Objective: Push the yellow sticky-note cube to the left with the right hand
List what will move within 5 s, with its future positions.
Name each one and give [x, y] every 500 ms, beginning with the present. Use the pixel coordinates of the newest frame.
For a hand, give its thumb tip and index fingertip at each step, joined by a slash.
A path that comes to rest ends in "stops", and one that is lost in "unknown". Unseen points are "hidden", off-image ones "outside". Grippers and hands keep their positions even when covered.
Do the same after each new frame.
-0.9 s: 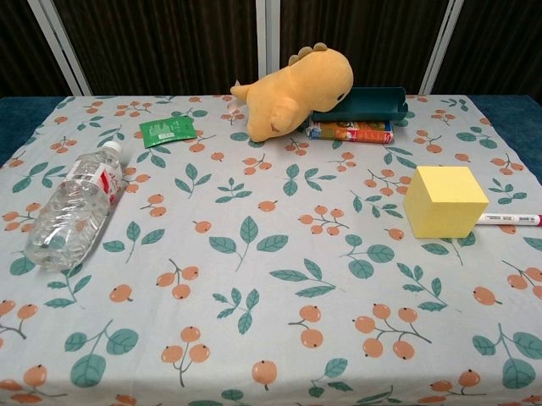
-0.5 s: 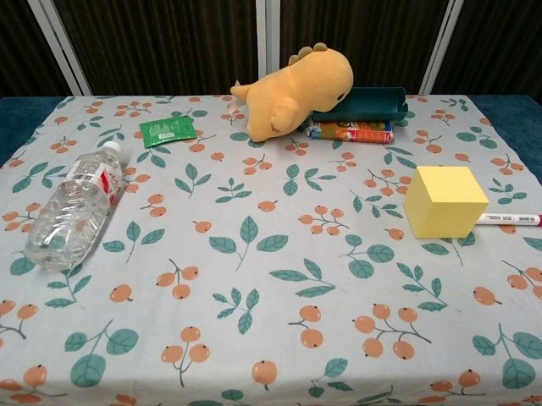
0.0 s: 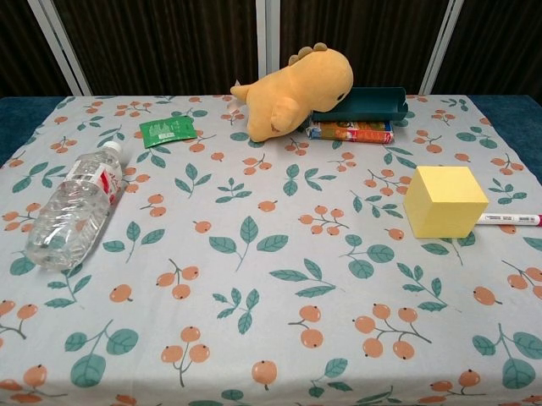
yellow sticky-note cube: [444, 202] [444, 202] [444, 202] [444, 202] [442, 202] [414, 201] [344, 196] [311, 192] [290, 189] [243, 193] [228, 200]
white marker with red cap: [515, 220] [515, 220] [515, 220] [524, 222] [521, 213] [490, 208] [420, 202] [391, 195] [368, 183] [332, 178] [374, 178]
right robot hand: outside [527, 222]/[521, 196] [520, 231]/[519, 211] [528, 230]/[534, 215] [523, 222]/[531, 207] [493, 216]/[502, 202] [426, 210]/[434, 196] [396, 203]/[404, 188] [373, 191]/[381, 177] [337, 185]/[344, 171] [381, 186]/[387, 171]

